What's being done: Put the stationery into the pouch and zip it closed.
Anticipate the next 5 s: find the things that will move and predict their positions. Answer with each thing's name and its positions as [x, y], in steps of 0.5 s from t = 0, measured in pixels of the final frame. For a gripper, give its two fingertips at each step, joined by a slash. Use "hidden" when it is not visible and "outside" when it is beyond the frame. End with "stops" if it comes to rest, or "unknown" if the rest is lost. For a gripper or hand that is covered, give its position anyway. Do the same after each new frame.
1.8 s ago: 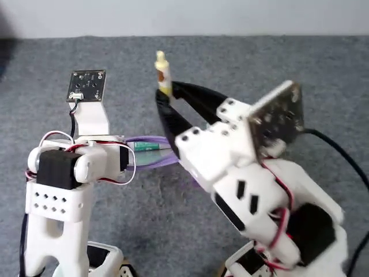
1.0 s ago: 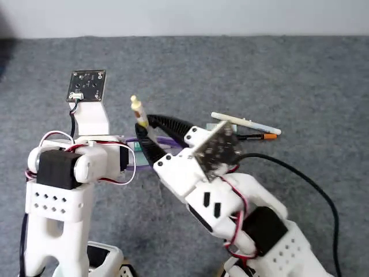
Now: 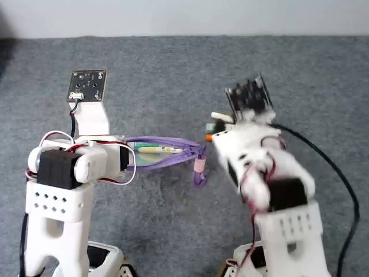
black pen with orange cap: [241, 137] [241, 137] [241, 137] [241, 137] [241, 137] [238, 144] [240, 146] [246, 144] [252, 142] [212, 137] [160, 116]
mint green eraser: [221, 128] [221, 128] [221, 128] [221, 128] [221, 129] [219, 129] [222, 126] [235, 117] [248, 108] [220, 110] [172, 86]
right gripper: [217, 121]/[240, 113] [234, 139]/[248, 121] [234, 139]/[245, 122] [228, 142]/[237, 123] [222, 143]/[229, 126] [220, 140]/[227, 127] [219, 139]/[228, 123] [227, 133]/[243, 119] [236, 126]/[258, 114] [199, 120]/[230, 111] [149, 100]/[182, 88]

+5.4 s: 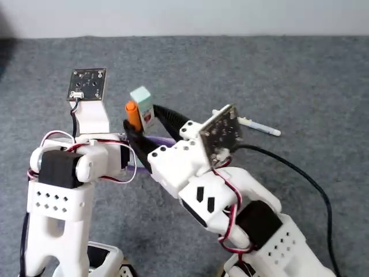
black pen with orange cap: [138, 129] [143, 142] [148, 156] [144, 156] [142, 155] [142, 148] stops
mint green eraser: [143, 108] [148, 124] [153, 140] [151, 141] [149, 140] [145, 140] [145, 142] stops
cream and light blue pen: [246, 123] [246, 123] [246, 123] [246, 123] [246, 123] [246, 123] [246, 123] [246, 123] [246, 123] [243, 123] [232, 120]
right gripper: [126, 122]/[153, 107] [133, 140]/[158, 124] [140, 159]/[162, 140] [142, 160]/[161, 141] [139, 158]/[158, 136] [150, 156]/[174, 132] [217, 110]/[245, 106] [225, 126]/[240, 110] [225, 124]/[234, 112] [223, 117]/[229, 109] [215, 104]/[223, 98]

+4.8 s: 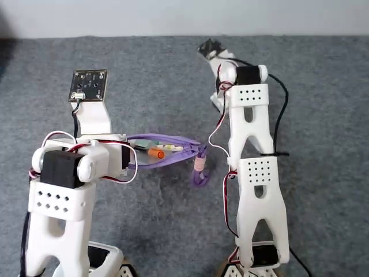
translucent pouch with purple zipper: [163, 152] [163, 152] [163, 151] [161, 132] [161, 127] [161, 126] [161, 123] stops
black pen with orange cap: [142, 149] [142, 149] [142, 149] [149, 138] [146, 135] [145, 136] [146, 132] hidden hidden [150, 129] hidden
mint green eraser: [144, 144] [144, 144] [144, 144] [145, 129] [148, 124] [148, 124] [150, 122] [150, 119] [150, 119] [151, 119] hidden
cream and light blue pen: [238, 121] [216, 122] [190, 125] [157, 88] [153, 72] [154, 80] [152, 76] [154, 69] [163, 87] [172, 104] [173, 114]
left gripper: [118, 151]/[120, 155] [118, 150]/[120, 155] [118, 150]/[120, 155] [120, 128]/[123, 133] [122, 122]/[125, 126] [123, 120]/[125, 125] [124, 117]/[126, 121] [125, 114]/[127, 119] stops
right gripper: [220, 110]/[225, 103] [202, 99]/[212, 95] [181, 92]/[195, 89] [149, 52]/[164, 52] [141, 37]/[155, 37] [139, 46]/[151, 45] [137, 42]/[149, 39] [133, 39]/[145, 35] [146, 64]/[158, 59] [159, 90]/[172, 83] [161, 105]/[173, 98]

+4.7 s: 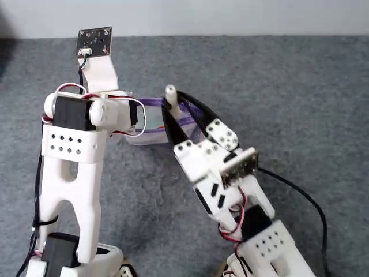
translucent pouch with purple zipper: [161, 122] [162, 121] [163, 120] [163, 120] [164, 119] [164, 120] [164, 120] [164, 120] [163, 118] [164, 118] [170, 121]
cream and light blue pen: [175, 111] [171, 115] [167, 119] hidden hidden hidden hidden hidden hidden hidden hidden
left gripper: [125, 114]/[127, 119] [125, 114]/[127, 118] [125, 113]/[127, 117] [126, 113]/[128, 117] [126, 113]/[129, 117] [126, 113]/[129, 118] [126, 113]/[129, 118] [126, 113]/[129, 118] [127, 113]/[129, 118] [128, 114]/[130, 118] [132, 123]/[135, 128]
right gripper: [164, 100]/[177, 92] [159, 108]/[171, 101] [154, 117]/[165, 110] [165, 115]/[185, 104] [198, 112]/[231, 99] [213, 135]/[240, 127] [195, 143]/[219, 134] [195, 128]/[216, 124] [198, 117]/[214, 117] [205, 109]/[221, 107] [213, 100]/[229, 96]

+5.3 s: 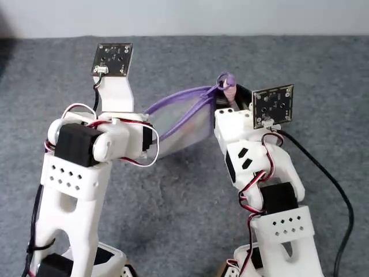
translucent pouch with purple zipper: [177, 124] [177, 130] [177, 132] [177, 133] [176, 131] [175, 129] [175, 128] [174, 128] [177, 129] [176, 127] [174, 126]
black pen with orange cap: [178, 133] hidden hidden hidden hidden hidden hidden hidden [181, 132] [176, 122] [174, 118]
left gripper: [139, 136]/[141, 141] [139, 136]/[141, 141] [138, 137]/[141, 141] [138, 137]/[140, 141] [137, 136]/[139, 141] [137, 136]/[139, 141] [136, 136]/[139, 141] [137, 136]/[139, 142] [140, 133]/[167, 144] [99, 119]/[141, 119] [98, 118]/[124, 115]
right gripper: [219, 92]/[236, 87] [213, 121]/[234, 119] [215, 122]/[236, 118] [215, 121]/[236, 117] [212, 118]/[232, 115] [210, 116]/[228, 113] [209, 114]/[226, 111] [208, 112]/[223, 111] [214, 113]/[228, 112] [218, 103]/[232, 101] [217, 91]/[230, 85]

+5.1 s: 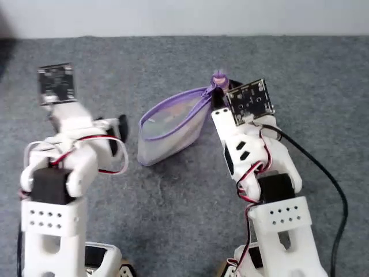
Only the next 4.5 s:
translucent pouch with purple zipper: [174, 126] [184, 118] [184, 134] [184, 148] [182, 151] [185, 146] [173, 126] [199, 137] [194, 143] [188, 145]
black pen with orange cap: [174, 118] hidden hidden [184, 160] [183, 162] [185, 158] hidden [206, 147] [194, 153] [188, 157]
cream and light blue pen: hidden hidden hidden [180, 168] [178, 170] [179, 165] hidden [206, 156] [191, 161] [184, 165]
green glue pen: hidden hidden hidden [178, 141] [177, 142] hidden hidden hidden [183, 135] [183, 135]
left gripper: [101, 119]/[124, 115] [181, 118]/[205, 126] [161, 131]/[186, 138] [144, 141]/[169, 147] [140, 142]/[158, 148] [143, 148]/[156, 151] [191, 137]/[204, 144] [186, 139]/[199, 144] [164, 146]/[175, 148] [144, 148]/[154, 152]
right gripper: [217, 88]/[230, 82] [193, 65]/[205, 59] [189, 90]/[201, 83] [187, 110]/[199, 103] [188, 114]/[201, 105] [197, 105]/[210, 97] [201, 90]/[212, 81] [199, 98]/[213, 90] [195, 104]/[209, 97] [194, 108]/[207, 100]

